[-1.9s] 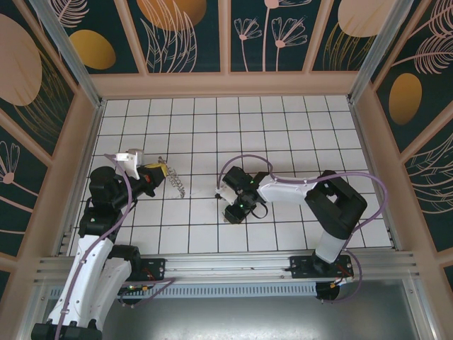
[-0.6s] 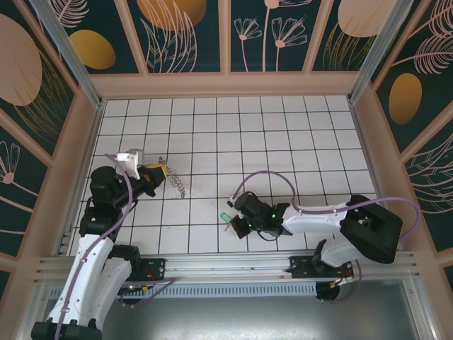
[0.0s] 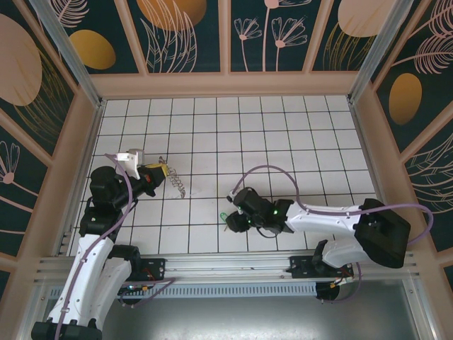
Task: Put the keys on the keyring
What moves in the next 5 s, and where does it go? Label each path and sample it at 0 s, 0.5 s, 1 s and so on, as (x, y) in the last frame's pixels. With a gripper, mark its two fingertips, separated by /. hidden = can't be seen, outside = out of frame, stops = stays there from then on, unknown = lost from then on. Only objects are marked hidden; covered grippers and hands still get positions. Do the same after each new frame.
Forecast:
large metal keyring with small rings: (171, 177) (171, 177) (171, 177) (171, 177) (172, 177) (172, 177) (173, 177) (177, 175) (190, 188) (207, 201) (220, 208)
key with green tag: (226, 221) (226, 222) (226, 222) (226, 222) (226, 222) (226, 222) (227, 221) (226, 214) (233, 211) (240, 209) (241, 209)
robot's left gripper: (165, 165)/(165, 166) (165, 166)/(165, 166) (165, 166)/(165, 166) (165, 166)/(165, 166) (165, 166)/(165, 166) (165, 166)/(165, 166) (165, 166)/(165, 166) (170, 166)/(170, 166) (188, 180)/(188, 180) (210, 186)/(210, 186) (227, 202)/(227, 203)
robot's right gripper: (230, 221)/(237, 216) (225, 219)/(230, 213) (230, 224)/(234, 217) (230, 224)/(232, 220) (229, 223)/(231, 220) (231, 222)/(232, 220) (232, 221)/(232, 221) (224, 210)/(224, 210) (229, 201)/(229, 201) (243, 202)/(243, 202) (245, 207)/(245, 207)

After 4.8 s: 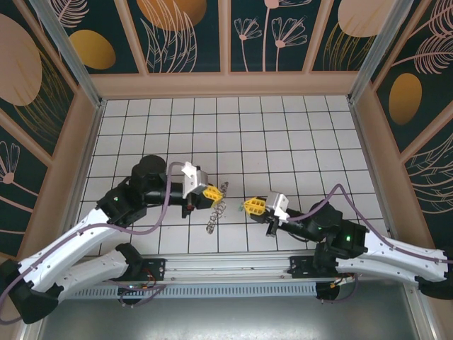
large metal keyring with small rings: (218, 206) (223, 210) (225, 213) (226, 217) (229, 220) (230, 220) (227, 220) (225, 224) (226, 225) (228, 224) (233, 225)
key with green tag: (242, 208) (240, 212) (238, 213) (235, 212) (234, 212) (233, 212) (232, 213) (232, 216) (233, 218) (236, 218) (239, 219)
robot's left gripper: (221, 196)/(221, 196) (228, 203)/(228, 203) (229, 205)/(229, 206) (230, 208)/(230, 209) (229, 209)/(229, 210) (228, 209)/(228, 210) (227, 211)/(227, 211) (227, 212)/(227, 213) (227, 213)/(227, 214) (228, 215)/(228, 215) (234, 216)/(234, 216)
robot's right gripper: (244, 205)/(244, 204) (243, 210)/(243, 210) (237, 211)/(237, 211) (237, 209)/(237, 209) (235, 208)/(235, 208) (234, 208)/(234, 208) (233, 208)/(233, 208) (232, 212)/(232, 212) (233, 218)/(233, 218) (236, 216)/(236, 216) (242, 215)/(242, 215)

